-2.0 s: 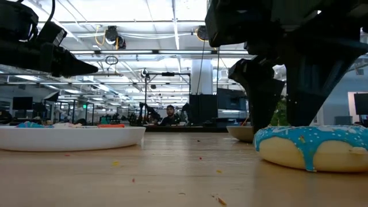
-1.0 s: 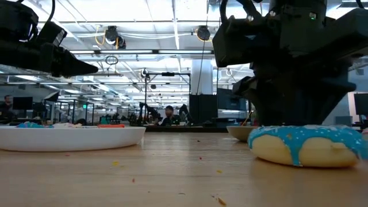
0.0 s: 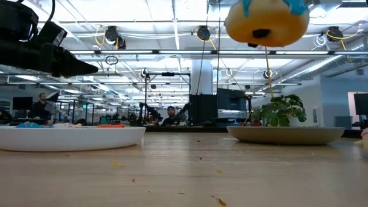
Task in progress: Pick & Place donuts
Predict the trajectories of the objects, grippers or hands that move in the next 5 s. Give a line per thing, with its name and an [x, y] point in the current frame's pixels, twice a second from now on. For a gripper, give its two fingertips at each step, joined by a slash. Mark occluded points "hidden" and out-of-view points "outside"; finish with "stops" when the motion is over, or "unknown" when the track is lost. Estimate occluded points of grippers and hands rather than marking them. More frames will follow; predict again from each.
blue frosted donut: [267, 20] [278, 29] [257, 48] [248, 71] [254, 92] [260, 113] [262, 125] [260, 123] [259, 125] [258, 126] [258, 128]
robot's right gripper: [253, 37]/[252, 38] [264, 46]/[263, 47] [249, 53]/[249, 53] [243, 79]/[243, 79] [251, 111]/[251, 111] [255, 121]/[255, 121] [253, 120]/[253, 120] [251, 115]/[252, 114] [254, 106]/[255, 105] [265, 57]/[264, 61] [348, 19]/[347, 20]

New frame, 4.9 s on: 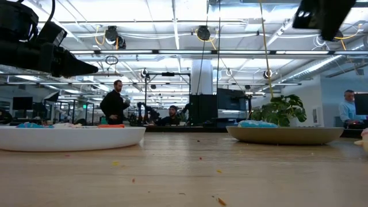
pink frosted donut: [367, 141] [367, 141] [367, 141] [367, 141] [367, 141] [367, 141] [367, 141] [366, 141] [360, 124] [342, 54] [325, 19]
robot's right gripper: [327, 34]/[326, 34] outside outside outside outside outside/[362, 95] outside outside outside [334, 46]/[333, 47] [311, 34]/[310, 35]

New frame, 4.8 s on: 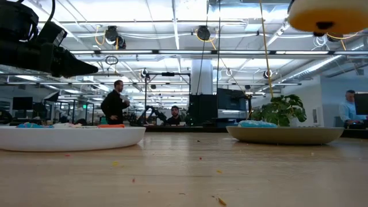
pink frosted donut: [332, 13] [314, 28] [296, 43] [275, 64] [293, 99] [297, 111] [297, 117] [297, 124] [296, 127] stops
beige plate: [285, 135] [285, 135] [285, 135] [285, 135] [285, 135] [283, 135] [281, 135] [278, 135] stops
robot's right gripper: [318, 30]/[318, 30] [309, 33]/[309, 33] [291, 48]/[291, 49] [269, 64]/[269, 64] [294, 100]/[294, 100] [293, 116]/[293, 115] [293, 123]/[293, 123] [287, 123]/[286, 123] [288, 124]/[286, 122] [285, 99]/[284, 99] [277, 42]/[275, 46]

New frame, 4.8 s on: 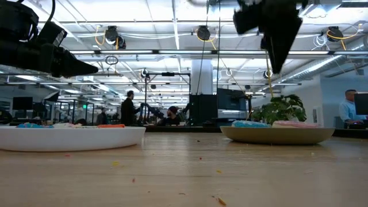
chocolate frosted donut: hidden hidden hidden hidden hidden hidden hidden hidden [358, 1] hidden [283, 2]
robot's right gripper: [278, 64]/[275, 67] [287, 25]/[287, 26] outside outside outside outside outside outside outside outside [286, 6]/[286, 6]

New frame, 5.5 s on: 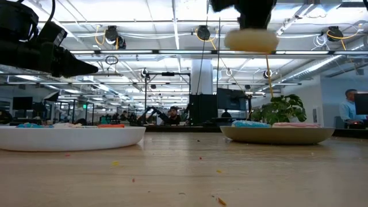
chocolate frosted donut: [251, 41] [258, 108] [245, 110] [254, 121] [259, 125] stops
robot's left gripper: [100, 70]/[99, 70] [100, 70]/[99, 70] [100, 70]/[99, 69] [100, 70]/[99, 69] [100, 70]/[99, 69] [100, 70]/[99, 69] [100, 69]/[99, 69] [100, 64]/[100, 64] [98, 47]/[97, 47] [90, 47]/[90, 47] [91, 55]/[91, 55]
robot's right gripper: [253, 44]/[253, 44] [254, 104]/[254, 104] [243, 106]/[243, 106] [252, 120]/[252, 120] [257, 122]/[257, 121] [256, 107]/[257, 107] [253, 56]/[253, 60] [261, 12]/[261, 12] [282, 21]/[282, 21] [289, 39]/[289, 39] [288, 50]/[288, 50]

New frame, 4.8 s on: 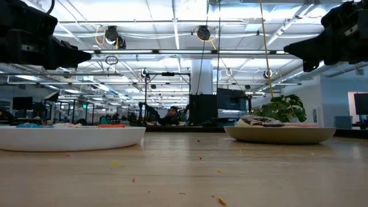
robot's left gripper: [91, 54]/[91, 54] [94, 63]/[94, 62] stops

